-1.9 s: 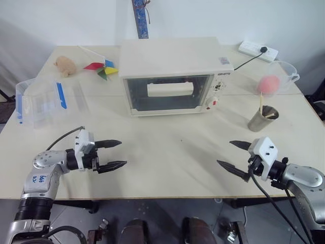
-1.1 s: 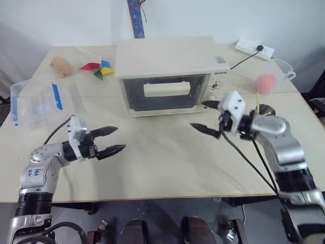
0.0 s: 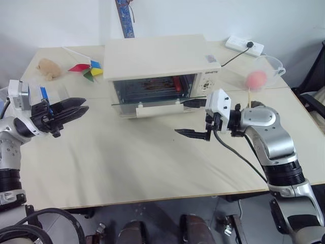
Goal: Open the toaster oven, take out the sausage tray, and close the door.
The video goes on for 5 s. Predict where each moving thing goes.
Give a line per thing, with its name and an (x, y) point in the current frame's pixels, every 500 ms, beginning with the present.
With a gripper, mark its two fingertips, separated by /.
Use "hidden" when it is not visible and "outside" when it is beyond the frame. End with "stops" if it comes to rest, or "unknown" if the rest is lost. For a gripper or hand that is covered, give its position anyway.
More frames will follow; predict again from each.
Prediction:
white toaster oven: (161, 75) (160, 76) (182, 81) (169, 81) (171, 81) (177, 81) (177, 81) (175, 81) (169, 81) (167, 81) (165, 81)
glass oven door with white handle: (158, 108) (157, 111) (178, 123) (170, 123) (171, 113) (178, 123) (175, 137) (173, 140) (169, 141) (167, 142) (166, 142)
ribbed metal baking tray: (155, 83) (154, 84) (171, 93) (161, 89) (164, 89) (169, 89) (169, 89) (166, 89) (161, 89) (159, 89) (157, 91)
red sausage: (177, 82) (177, 84) (195, 92) (183, 88) (185, 88) (190, 88) (190, 88) (188, 88) (184, 87) (182, 87) (180, 89)
left gripper: (86, 100)/(89, 107) (118, 104)/(120, 106) (128, 112)/(129, 114) (133, 110)/(134, 112) (137, 103)/(138, 105) (144, 115)/(145, 117) (147, 138)/(148, 140) (148, 142)/(148, 144) (138, 125)/(141, 128) (126, 115)/(134, 128) (127, 104)/(137, 119)
right gripper: (181, 103)/(174, 130) (179, 111)/(171, 137) (203, 120)/(193, 147) (193, 120)/(183, 147) (192, 124)/(186, 148) (222, 133)/(216, 157) (233, 106)/(220, 131) (193, 110)/(180, 127) (170, 103)/(165, 111) (163, 97)/(162, 102) (162, 99)/(162, 101)

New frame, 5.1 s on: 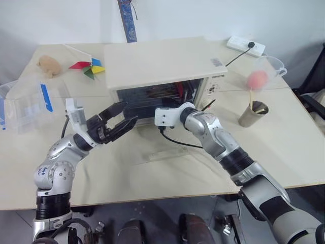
white toaster oven: (165, 81) (164, 81) (164, 81) (164, 81) (165, 81) (167, 81) (170, 81) stops
ribbed metal baking tray: (157, 91) (157, 99) (158, 103) (160, 108) (162, 112) (164, 120) (166, 128) (163, 136) (162, 139) (162, 140) (163, 144)
red sausage: (179, 89) (181, 95) (184, 98) (188, 104) (190, 108) (192, 114) (192, 122) (178, 131) (174, 134) (174, 135) (176, 140)
left gripper: (128, 102)/(138, 116) (128, 101)/(138, 115) (129, 102)/(139, 116) (124, 111)/(133, 126) (108, 120)/(118, 137) (110, 124)/(119, 138) (114, 128)/(123, 138) (131, 137)/(133, 141) (137, 144)/(138, 146) (138, 146)/(138, 148) (141, 150)/(141, 152)
right gripper: (161, 99)/(161, 101) (164, 106)/(164, 108) (166, 111)/(166, 113) (168, 117)/(168, 119) (170, 120)/(170, 123) (171, 129)/(171, 131) (172, 140)/(172, 142) (171, 147)/(171, 149) (171, 148)/(171, 150) (171, 149)/(171, 153) (174, 141)/(175, 166)

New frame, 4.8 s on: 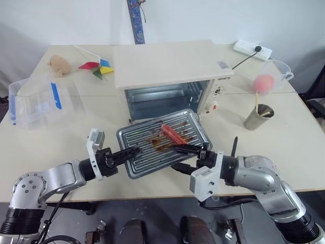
white toaster oven: (171, 82) (174, 82) (173, 82) (172, 82) (175, 82) (175, 82) (174, 82) (174, 82) (176, 81) stops
glass oven door with white handle: (171, 141) (172, 141) (172, 141) (172, 141) (174, 141) (173, 141) (171, 119) (169, 102) (171, 101) stops
ribbed metal baking tray: (164, 143) (162, 146) (148, 147) (123, 155) (97, 160) (76, 158) (77, 152) (80, 150) (101, 154) (130, 154) (145, 153)
red sausage: (176, 138) (176, 142) (165, 140) (144, 144) (122, 145) (110, 143) (109, 139) (110, 138) (131, 144) (159, 147) (173, 153)
left gripper: (142, 149)/(142, 151) (141, 151)/(141, 154) (130, 156)/(131, 158) (109, 167)/(110, 169) (88, 174)/(89, 176) (69, 175)/(70, 177) (71, 169)/(72, 171) (73, 166)/(74, 168) (94, 170)/(95, 172) (122, 169)/(122, 171) (133, 166)/(133, 168)
right gripper: (170, 146)/(171, 166) (182, 133)/(181, 164) (208, 131)/(207, 160) (220, 138)/(219, 152) (220, 143)/(220, 144) (220, 148)/(220, 150) (211, 133)/(211, 134) (203, 115)/(203, 117) (204, 118)/(204, 122) (209, 133)/(209, 141) (215, 131)/(215, 148)

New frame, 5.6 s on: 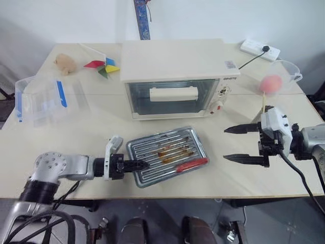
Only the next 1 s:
white toaster oven: (177, 79) (185, 80) (182, 79)
glass oven door with white handle: (172, 99) (178, 99) (176, 99)
ribbed metal baking tray: (167, 156) (180, 152) (179, 150)
red sausage: (192, 165) (201, 165) (197, 158)
left gripper: (149, 164)/(149, 166) (161, 156)/(160, 159) (162, 149)/(161, 152)
right gripper: (223, 131)/(223, 157) (230, 132)/(227, 157) (231, 130)/(227, 155)

